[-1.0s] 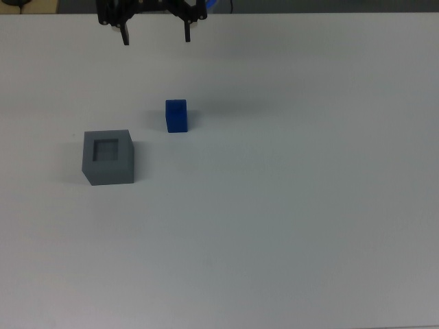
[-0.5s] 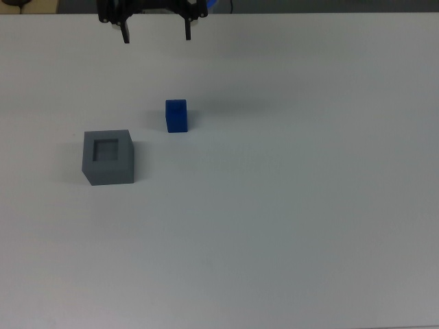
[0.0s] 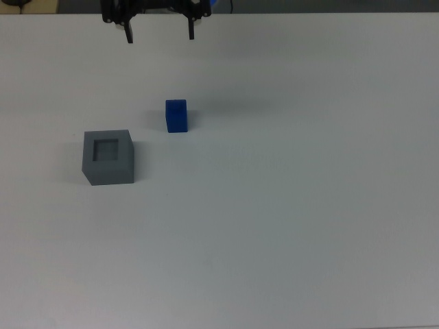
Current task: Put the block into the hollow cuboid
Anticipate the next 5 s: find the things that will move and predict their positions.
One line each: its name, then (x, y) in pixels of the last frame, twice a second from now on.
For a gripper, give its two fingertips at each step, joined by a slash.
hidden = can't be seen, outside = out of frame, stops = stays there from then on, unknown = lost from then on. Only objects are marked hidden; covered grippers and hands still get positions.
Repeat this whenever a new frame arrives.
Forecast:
gripper: (134, 39)/(190, 36) (147, 40)/(203, 35) (197, 39)/(249, 28) (159, 39)/(214, 33) (138, 36)/(193, 32) (169, 37)/(223, 29) (154, 36)/(209, 31) (133, 33)/(188, 30) stops

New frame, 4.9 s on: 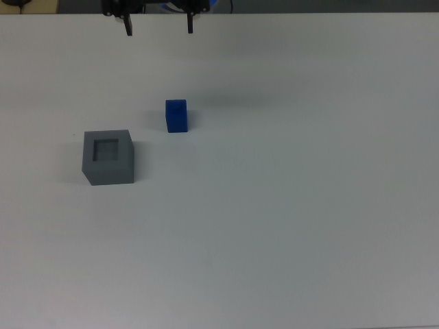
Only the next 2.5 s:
gripper: (134, 32)/(189, 29) (134, 32)/(189, 29) (134, 27)/(189, 24) (133, 24)/(189, 21) stops

